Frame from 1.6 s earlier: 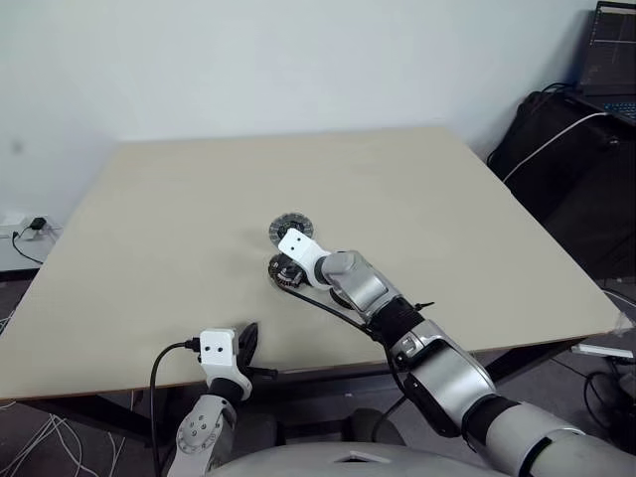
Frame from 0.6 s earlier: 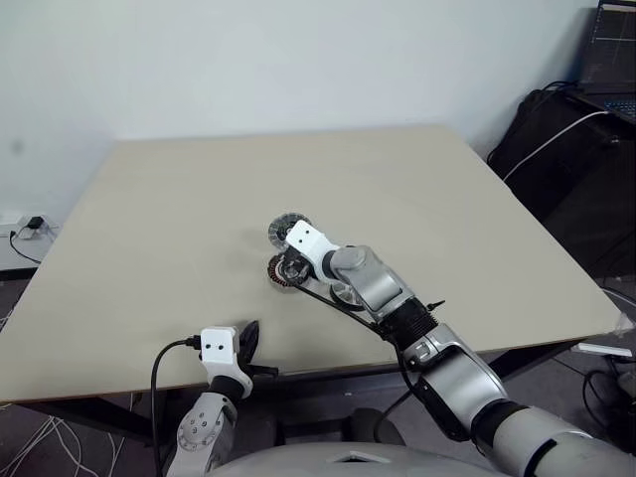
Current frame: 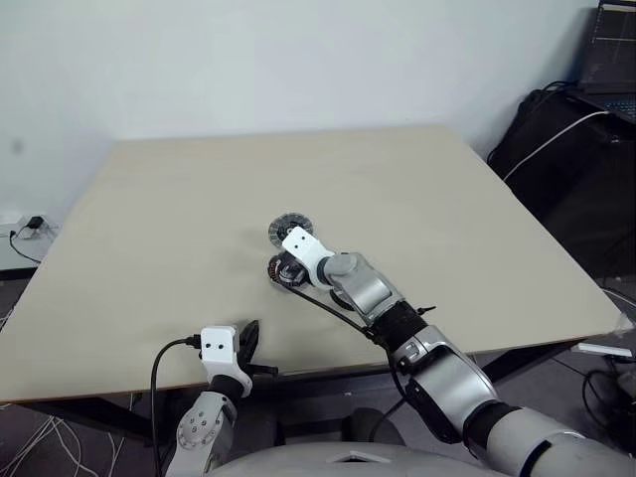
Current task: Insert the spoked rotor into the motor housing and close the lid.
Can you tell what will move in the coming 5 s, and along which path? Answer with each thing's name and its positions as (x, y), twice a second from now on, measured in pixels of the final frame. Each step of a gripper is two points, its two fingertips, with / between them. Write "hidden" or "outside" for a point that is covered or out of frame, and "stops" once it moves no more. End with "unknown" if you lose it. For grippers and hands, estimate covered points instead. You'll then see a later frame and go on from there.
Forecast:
spoked rotor: (351, 293) (351, 293) (351, 293) (351, 293) (352, 294) (354, 294) (355, 294) (351, 291) (330, 272) (306, 268) (289, 263)
left gripper: (257, 319)/(255, 323) (258, 319)/(256, 323) (259, 320)/(257, 324) (260, 321)/(258, 325) (262, 323)/(260, 327) (262, 324)/(260, 328) (258, 324)/(256, 328) (253, 322)/(251, 326) (252, 320)/(250, 324) (248, 313)/(246, 317) (246, 307)/(244, 312)
right gripper: (280, 261)/(284, 257) (282, 253)/(286, 249) (284, 245)/(288, 241) (311, 249)/(323, 245) (353, 272)/(368, 275) (363, 292)/(370, 302) (363, 298)/(369, 309) (363, 299)/(368, 308) (343, 283)/(349, 292) (319, 275)/(323, 283) (301, 268)/(305, 276)

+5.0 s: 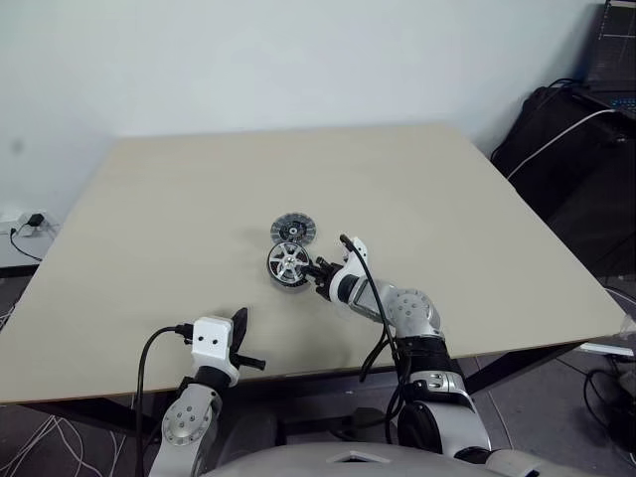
right gripper: (301, 268)/(305, 276) (303, 268)/(307, 275) (305, 267)/(309, 273) (306, 263)/(310, 269) (307, 249)/(312, 255) (296, 252)/(301, 253) (287, 260)/(292, 257) (285, 264)/(290, 262) (285, 269)/(289, 266) (285, 275)/(289, 270) (285, 277)/(289, 269)

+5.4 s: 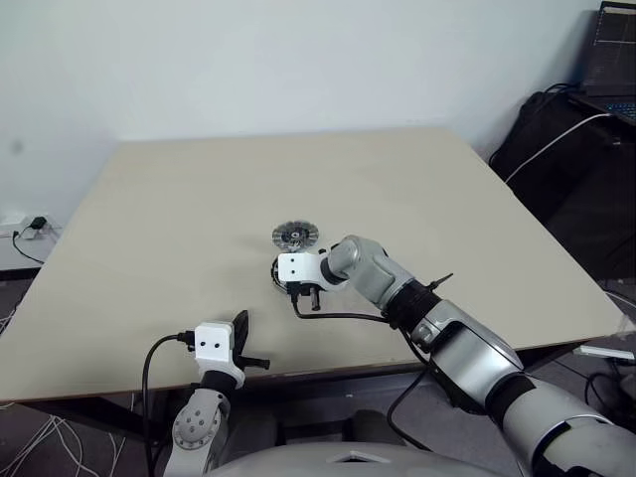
spoked rotor: (292, 270) (313, 275) (337, 284) (339, 286) (330, 291) (323, 297) (323, 297) (321, 297) (321, 298) hidden hidden
motor housing with copper coils: (293, 274) (312, 279) (335, 291) (337, 293) (328, 297) (323, 301) stops
round gray motor lid: (295, 236) (330, 243) (368, 263) (375, 274) (367, 275) (356, 275) (355, 275) (345, 279) (326, 289) (324, 296) (325, 296)
left gripper: (246, 310)/(244, 314) (250, 311)/(248, 315) (252, 312)/(250, 316) (253, 313)/(251, 317) (253, 314)/(251, 318) (253, 316)/(251, 320) stops
right gripper: (287, 280)/(292, 261) (307, 284)/(315, 266) (325, 293)/(336, 275) (319, 296)/(331, 280) (306, 297)/(316, 289) (315, 269)/(323, 265) (363, 245)/(371, 238) (365, 269)/(372, 265) (333, 277)/(337, 274) (320, 286)/(324, 284) (306, 294)/(324, 270)

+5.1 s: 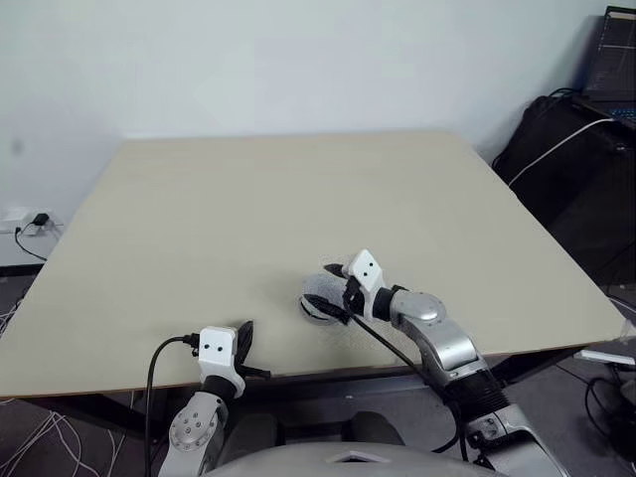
left gripper: (251, 320)/(249, 324) (251, 320)/(249, 324) (251, 321)/(249, 325) (251, 321)/(249, 325) (252, 310)/(250, 314) (268, 266)/(266, 270) (317, 269)/(314, 273) (316, 287)/(313, 291) (319, 291)/(316, 294) stops
right gripper: (303, 295)/(324, 266) (312, 305)/(332, 277) (312, 302)/(329, 279) (312, 303)/(329, 279) (311, 303)/(328, 279) (311, 303)/(328, 279) (309, 304)/(326, 280) (308, 304)/(326, 280) (309, 307)/(330, 282) (328, 315)/(351, 289) (333, 309)/(350, 299)

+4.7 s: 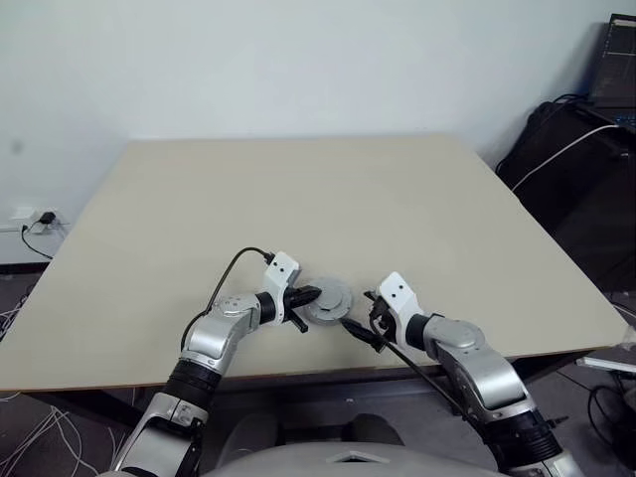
motor housing with copper coils: (328, 302) (329, 302) (326, 302) (318, 303) (313, 304) (306, 305) (301, 305) (302, 305) (304, 304) (307, 303) (307, 299)
round gray motor lid: (328, 299) (329, 299) (327, 299) (318, 299) (313, 300) (306, 301) (301, 301) (302, 301) (304, 300) (307, 299) (307, 294)
left gripper: (322, 290)/(319, 293) (324, 290)/(321, 293) (323, 290)/(320, 293) (322, 290)/(319, 293) (320, 290)/(317, 293) (308, 288)/(305, 292) (295, 287)/(292, 291) (291, 289)/(288, 293) (290, 291)/(287, 295) (289, 294)/(286, 298) (275, 294)/(273, 299)
right gripper: (340, 319)/(364, 293) (329, 303)/(341, 303) (326, 294)/(335, 308) (323, 291)/(335, 310) (321, 292)/(334, 313) (317, 300)/(328, 316) (314, 305)/(324, 318) (312, 304)/(324, 318) (311, 303)/(323, 317) (310, 301)/(322, 317) (312, 296)/(323, 313)

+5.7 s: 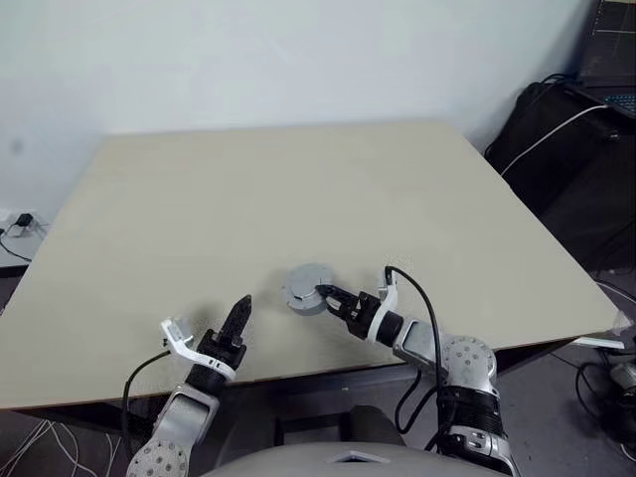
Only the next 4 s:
motor housing with copper coils: (308, 291) (292, 286) (276, 285) (271, 290) (268, 297) (267, 299) (247, 282) (228, 255) (233, 246)
round gray motor lid: (308, 286) (292, 282) (276, 281) (271, 286) (268, 293) (267, 295) (247, 279) (228, 251) (233, 242)
left gripper: (249, 294)/(249, 301) (252, 290)/(254, 304) (253, 288)/(258, 308) (256, 287)/(259, 308) (260, 286)/(260, 306) (260, 286)/(260, 305) (238, 271)/(240, 288) (221, 243)/(223, 258) (228, 234)/(230, 247)
right gripper: (315, 287)/(325, 305) (301, 283)/(311, 303) (285, 282)/(297, 302) (281, 287)/(293, 307) (278, 294)/(292, 313) (278, 289)/(293, 309) (299, 289)/(323, 286) (310, 290)/(338, 272) (314, 294)/(344, 274)

